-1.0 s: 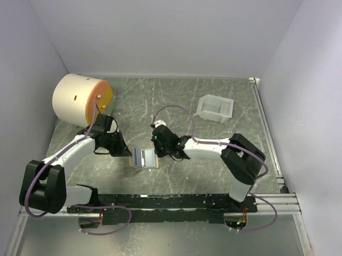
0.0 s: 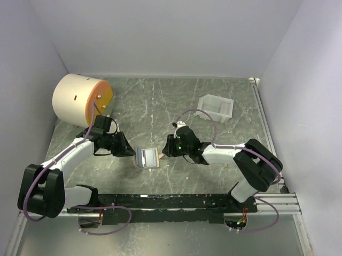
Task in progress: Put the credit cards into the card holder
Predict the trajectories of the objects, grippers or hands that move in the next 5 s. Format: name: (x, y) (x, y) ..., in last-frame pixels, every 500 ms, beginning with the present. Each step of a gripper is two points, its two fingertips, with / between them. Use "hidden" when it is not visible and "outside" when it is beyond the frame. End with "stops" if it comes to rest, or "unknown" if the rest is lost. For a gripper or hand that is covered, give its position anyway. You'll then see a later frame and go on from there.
robot's left gripper: (134, 154)/(135, 153) (142, 151)/(145, 149) (147, 150)/(150, 148) (124, 146)/(124, 146) (126, 155)/(126, 155) (140, 152)/(140, 152) (146, 154)/(146, 154) stops
robot's right gripper: (163, 151)/(167, 150) (164, 150)/(168, 150) (165, 149)/(169, 148) (166, 149)/(170, 149) (167, 149)/(171, 148) (166, 149)/(170, 149) (164, 150)/(166, 150) (163, 150)/(165, 150) (160, 151)/(163, 151) (157, 152)/(159, 152) (153, 150)/(156, 150)

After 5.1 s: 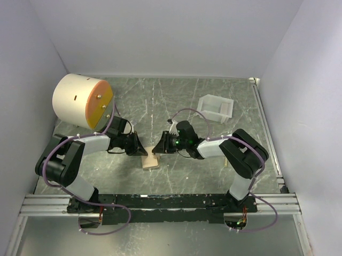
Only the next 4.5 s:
robot's left gripper: (147, 154)/(147, 154) (147, 154)/(147, 154) (147, 154)/(147, 154) (147, 154)/(147, 154) (147, 154)/(147, 154) (147, 154)/(147, 154) (147, 155)/(147, 155) (147, 155)/(147, 155) (142, 150)/(144, 148) (129, 128)/(142, 124)
robot's right gripper: (152, 151)/(155, 151) (151, 153)/(153, 153) (154, 153)/(155, 153) (152, 155)/(154, 155) (152, 156)/(153, 156) (151, 156)/(152, 156) (150, 156)/(151, 155) (150, 156)/(152, 156) (152, 155)/(154, 154) (152, 137)/(169, 133)

